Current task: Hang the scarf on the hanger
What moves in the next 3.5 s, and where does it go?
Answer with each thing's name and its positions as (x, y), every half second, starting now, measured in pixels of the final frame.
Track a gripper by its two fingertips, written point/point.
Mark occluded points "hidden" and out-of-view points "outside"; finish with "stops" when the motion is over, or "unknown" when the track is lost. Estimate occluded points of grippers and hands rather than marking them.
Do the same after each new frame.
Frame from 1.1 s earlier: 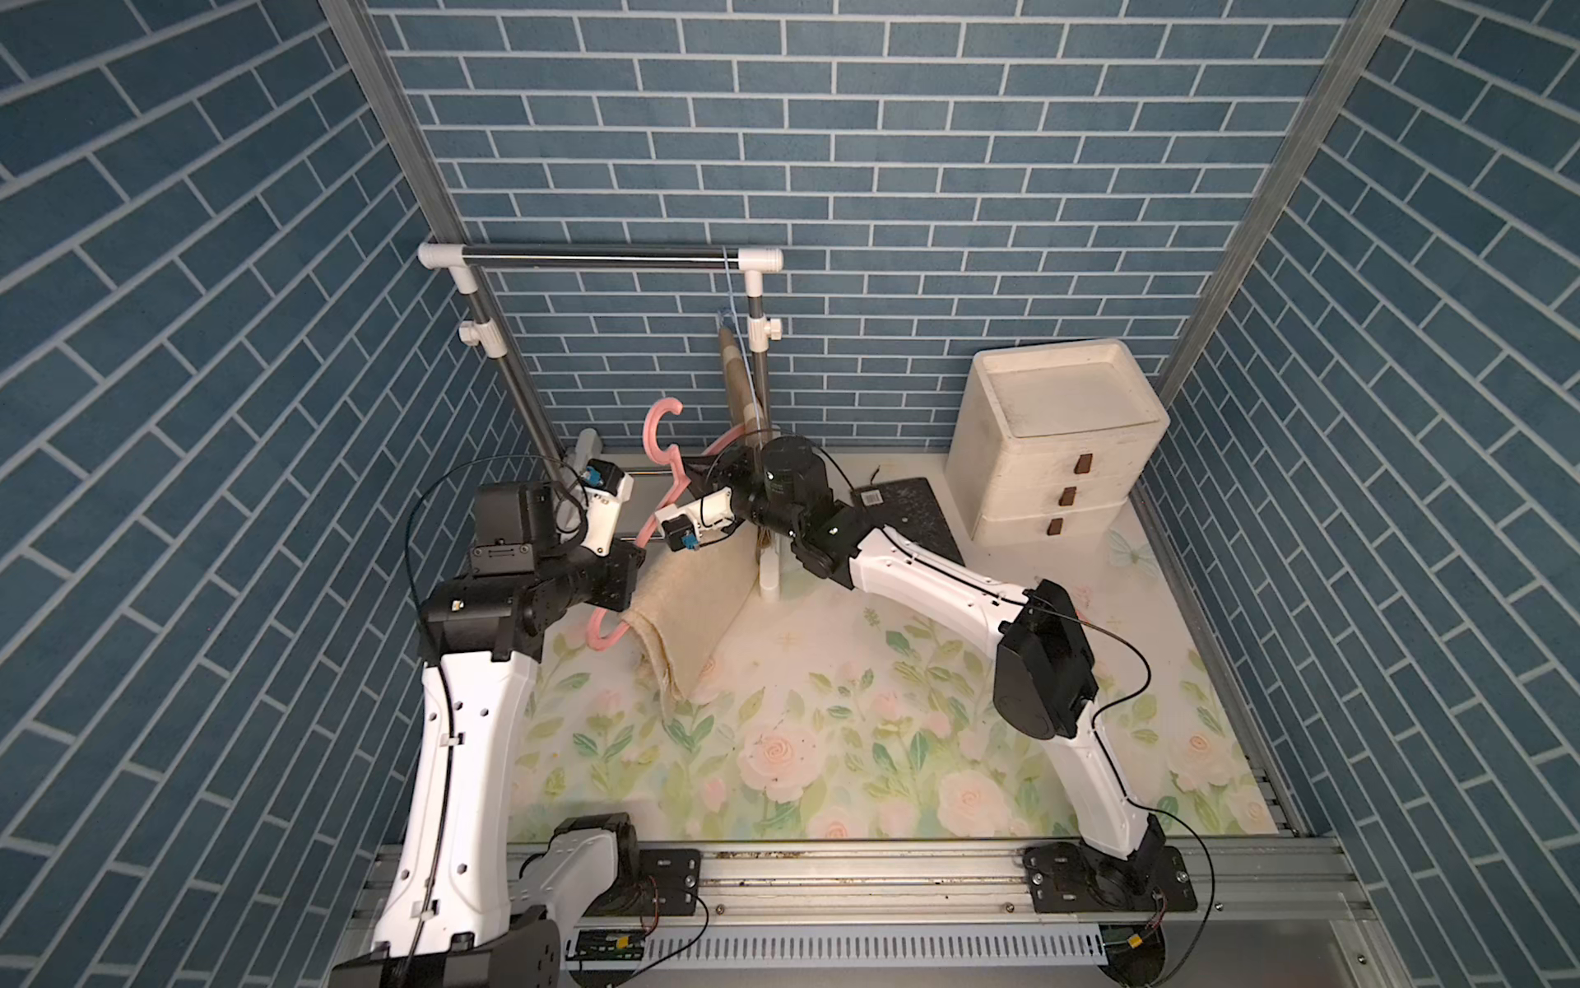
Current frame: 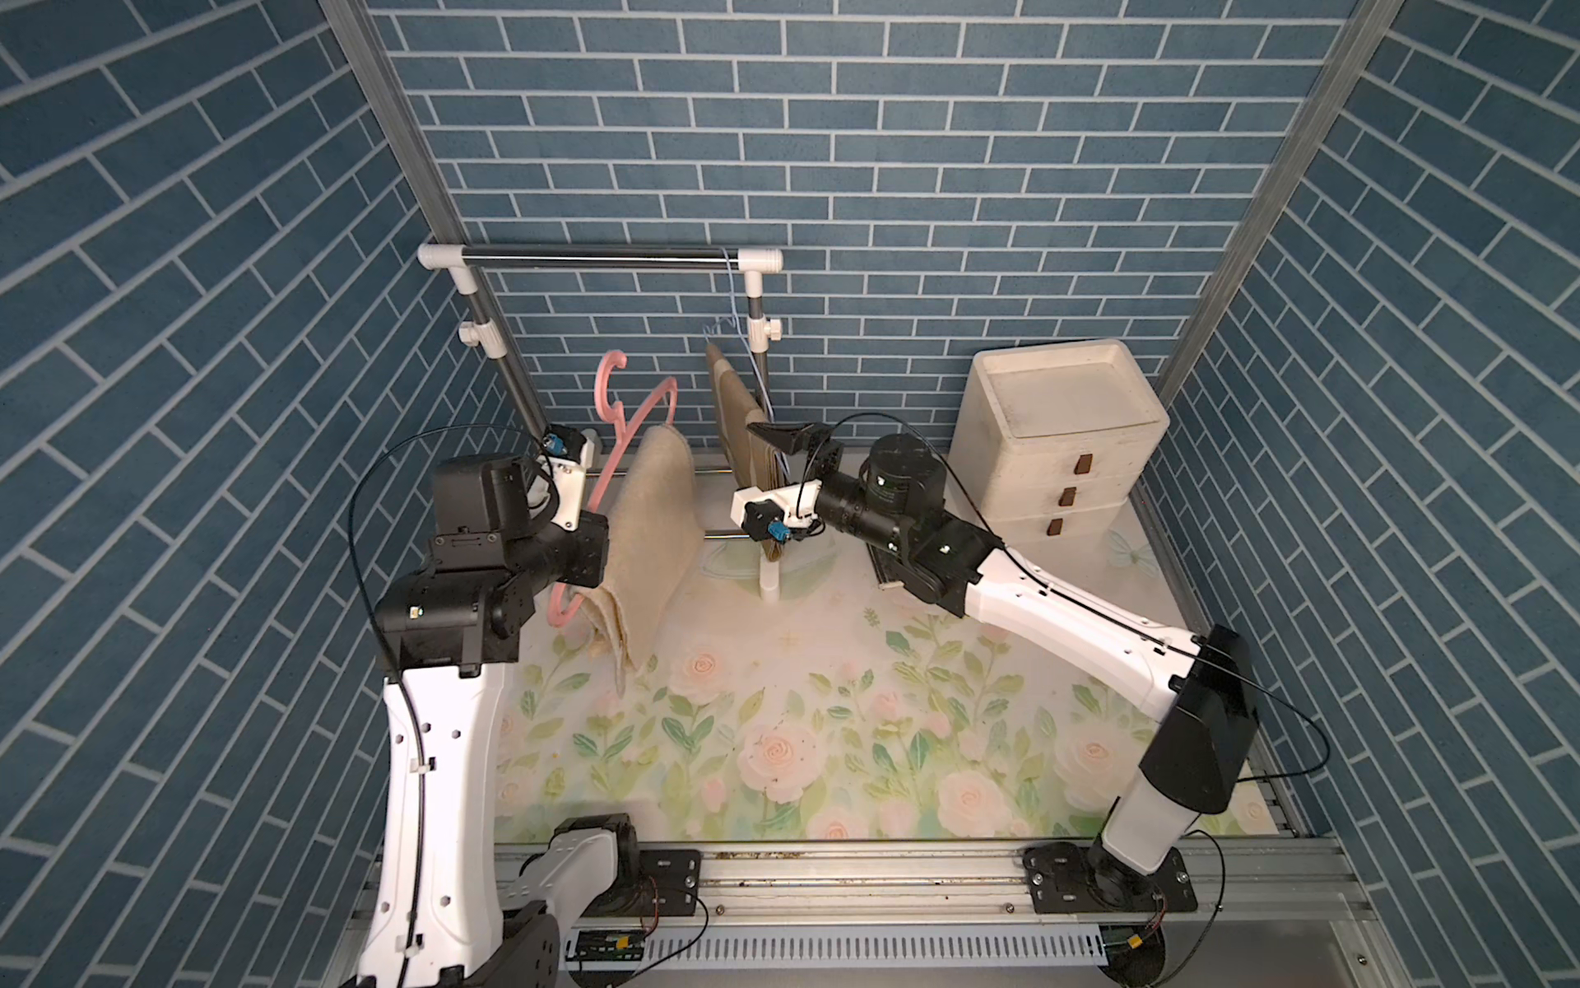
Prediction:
pink plastic hanger: (612, 484) (620, 394) (632, 367) (639, 361) stops
beige scarf: (644, 543) (655, 455) (660, 433) stops
thin light blue hanger: (750, 385) (750, 385) (742, 387) (726, 387) (706, 384) (696, 379) stops
robot's left gripper: (591, 519)/(597, 520) (597, 413)/(603, 414) (605, 375)/(611, 377) (614, 384)/(621, 385) (565, 410)/(627, 418) (580, 554)/(638, 545) (572, 586)/(632, 560) (571, 578)/(633, 559)
robot's right gripper: (739, 488)/(751, 425) (825, 535)/(865, 463) (839, 550)/(884, 482) (839, 557)/(882, 490) (923, 513)/(987, 462) (1043, 531)/(1119, 520) (1070, 602)/(1135, 615) (1043, 588)/(1105, 592)

